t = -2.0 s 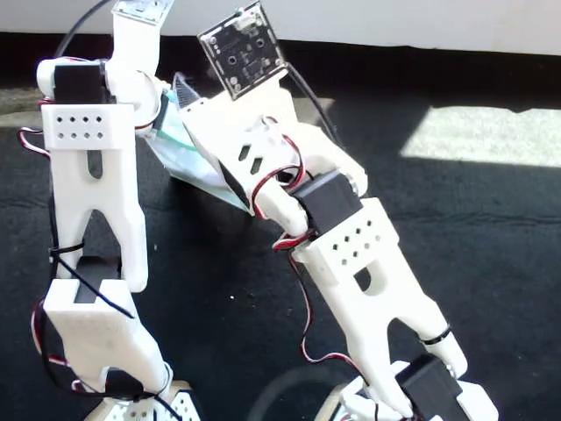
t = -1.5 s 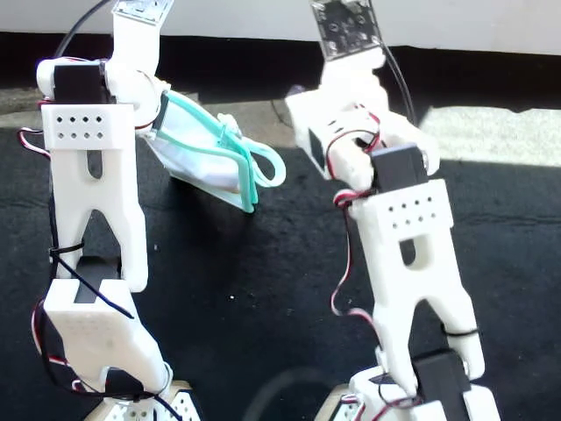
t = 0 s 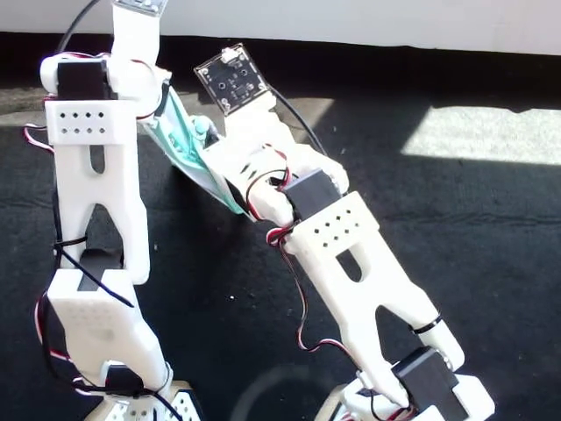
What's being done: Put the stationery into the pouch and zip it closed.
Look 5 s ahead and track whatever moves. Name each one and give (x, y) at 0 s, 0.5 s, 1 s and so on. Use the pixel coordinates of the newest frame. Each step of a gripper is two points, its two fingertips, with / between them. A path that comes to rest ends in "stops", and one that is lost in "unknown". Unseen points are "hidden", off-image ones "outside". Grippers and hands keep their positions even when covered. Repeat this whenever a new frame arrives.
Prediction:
translucent teal zip pouch: (191, 145) (191, 146) (191, 146) (189, 142) (187, 132) (186, 121) (194, 127) (199, 132) (194, 129) (186, 126) (181, 124)
white and teal glue stick: (178, 140) (173, 138) (172, 138) (171, 137) (170, 130) (169, 124) (177, 130) (182, 133) (176, 130) (168, 128) (162, 126)
left gripper: (153, 103)/(147, 100) (162, 103)/(156, 100) (161, 103)/(156, 101) (158, 102)/(152, 100) (152, 97)/(147, 95) (147, 92)/(142, 90) (157, 99)/(152, 96) (164, 104)/(159, 101) (160, 102)/(155, 99) (152, 99)/(146, 96) (144, 97)/(139, 94)
right gripper: (207, 132)/(216, 126) (204, 128)/(212, 122) (204, 125)/(211, 119) (209, 108)/(221, 104) (236, 70)/(258, 68) (264, 31)/(295, 33) (261, 36)/(292, 35) (241, 68)/(271, 62) (223, 114)/(255, 103) (234, 138)/(272, 124) (245, 154)/(285, 136)

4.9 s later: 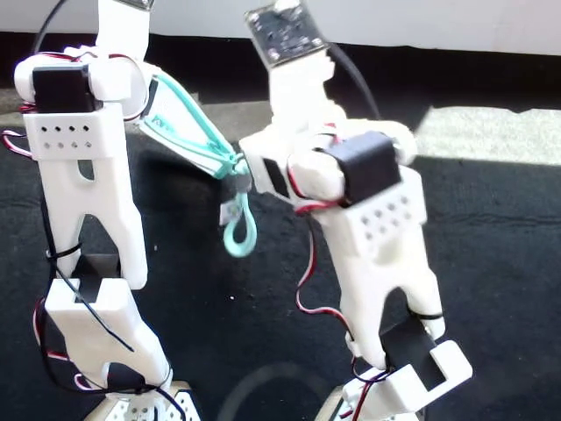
translucent teal zip pouch: (181, 123) (179, 125) (176, 127) (171, 126) stops
left gripper: (144, 96)/(139, 94) (144, 99)/(139, 96) (140, 99)/(135, 97) (131, 98)/(126, 96) stops
right gripper: (249, 147)/(291, 131) (233, 171)/(270, 152) (223, 186)/(254, 168) (224, 187)/(250, 170) (217, 181)/(243, 165) (214, 178)/(237, 163) (217, 174)/(235, 163) (213, 179)/(233, 166) (204, 184)/(230, 169) (201, 183)/(227, 167) (202, 183)/(222, 170)

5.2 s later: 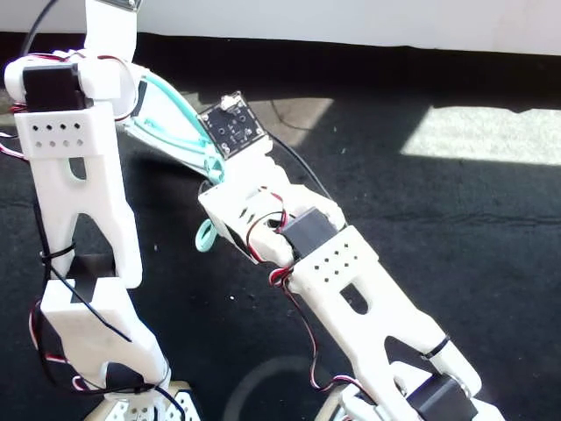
translucent teal zip pouch: (169, 125) (171, 126) (180, 130) (179, 129) (182, 153) (234, 165) (246, 161) (251, 129) (244, 137) (252, 125) (258, 129)
white and teal glue stick: hidden hidden hidden hidden hidden (242, 186) (254, 189) (255, 160) (235, 169) (238, 140) (238, 140)
black and orange eraser: hidden hidden hidden hidden hidden (287, 216) (287, 210) hidden hidden (273, 165) (271, 171)
left gripper: (132, 98)/(127, 96) (133, 99)/(128, 96) (136, 98)/(123, 96) (119, 85)/(79, 85) (55, 96)/(16, 100) (63, 135)/(22, 141) (112, 141)/(67, 145) (149, 130)/(102, 132) (149, 130)/(102, 132) (139, 160)/(77, 161) (195, 144)/(140, 140)
right gripper: (205, 182)/(219, 173) (210, 174)/(221, 167) (240, 155)/(250, 149) (244, 150)/(253, 144) (247, 137)/(256, 130) (242, 90)/(252, 83) (243, 72)/(252, 65) (266, 57)/(275, 50) (267, 56)/(276, 49) (267, 47)/(276, 41) (274, 62)/(282, 56)

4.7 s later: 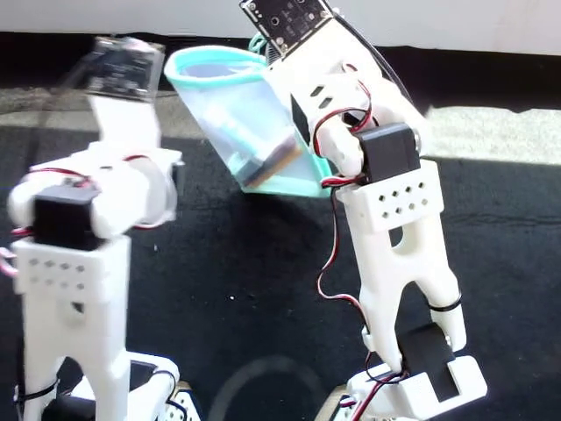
translucent teal zip pouch: (251, 121) (262, 134) (245, 151) (238, 161) (230, 170) (232, 164) (225, 157) stops
white and teal glue stick: (233, 133) (242, 144) (233, 158) (224, 165) (216, 172) (218, 178) hidden hidden hidden hidden hidden
black and orange eraser: (269, 161) (272, 178) (251, 195) (244, 205) (238, 215) (240, 206) (233, 200) hidden hidden hidden hidden
left gripper: (179, 170)/(119, 167) (205, 126)/(153, 123) (195, 112)/(142, 126) (191, 126)/(140, 142) (187, 140)/(138, 157) (214, 149)/(157, 166) (234, 151)/(169, 168) (238, 141)/(174, 157) (236, 133)/(175, 149) (237, 131)/(175, 147) (238, 129)/(175, 145)
right gripper: (267, 51)/(276, 45) (278, 70)/(287, 63) (247, 98)/(257, 90) (238, 98)/(247, 90) (228, 97)/(237, 89) (223, 86)/(232, 79) (220, 81)/(229, 74) (224, 79)/(233, 72) (228, 76)/(237, 69) (228, 73)/(237, 66) (228, 71)/(237, 64)

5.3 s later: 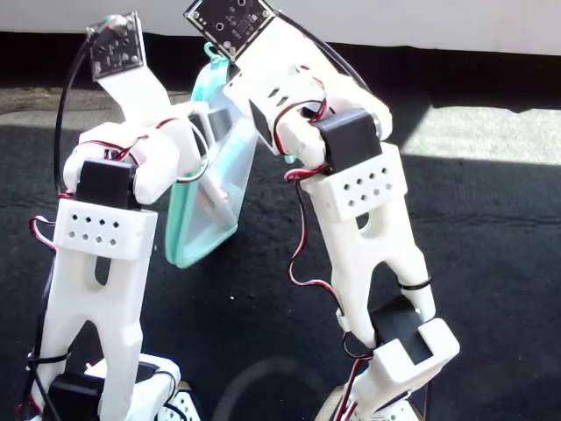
translucent teal zip pouch: (209, 167) (213, 164) (208, 165) (190, 188) (184, 188) (180, 182) (191, 194) (186, 197) (187, 199) (187, 201) (181, 210)
white and teal glue stick: (230, 153) (228, 155) (223, 145) (207, 167) (201, 164) (196, 156) (203, 168) hidden hidden hidden (198, 186)
left gripper: (229, 118)/(167, 137) (237, 118)/(174, 134) (209, 132)/(196, 132) (193, 155)/(182, 154) (187, 150)/(177, 149) (182, 138)/(173, 138) (199, 149)/(184, 149) (192, 162)/(169, 160) (203, 175)/(154, 167) (200, 164)/(153, 160) (174, 169)/(163, 168)
right gripper: (229, 72)/(238, 65) (232, 77)/(241, 70) (224, 81)/(233, 74) (227, 81)/(235, 74) (222, 83)/(231, 76) (216, 85)/(225, 78) (223, 102)/(231, 95) (200, 128)/(209, 121) (198, 131)/(207, 124) (197, 131)/(206, 124) (187, 115)/(195, 108)

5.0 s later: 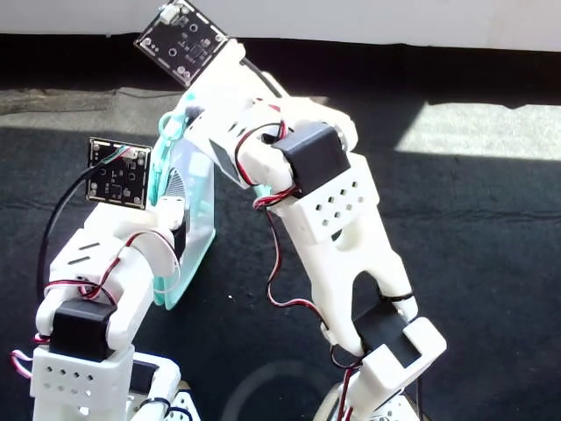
translucent teal zip pouch: (181, 210) (185, 203) (185, 203) (186, 203) (185, 202) (180, 201) (181, 196) (182, 191) (182, 187) (183, 186) (188, 185)
left gripper: (174, 169)/(163, 168) (188, 168)/(168, 167) (185, 165)/(170, 164) (182, 163)/(172, 162) (180, 162)/(169, 161) (174, 165)/(163, 164) (174, 156)/(163, 155) (174, 147)/(163, 146) (173, 139)/(162, 139) (174, 138)/(164, 138) (185, 139)/(174, 139)
right gripper: (187, 115)/(195, 108) (204, 109)/(213, 102) (205, 103)/(213, 96) (205, 98)/(214, 91) (235, 88)/(248, 79) (302, 80)/(326, 68) (259, 97)/(286, 84) (216, 114)/(246, 99) (179, 126)/(213, 111) (176, 121)/(212, 106) (194, 122)/(223, 109)

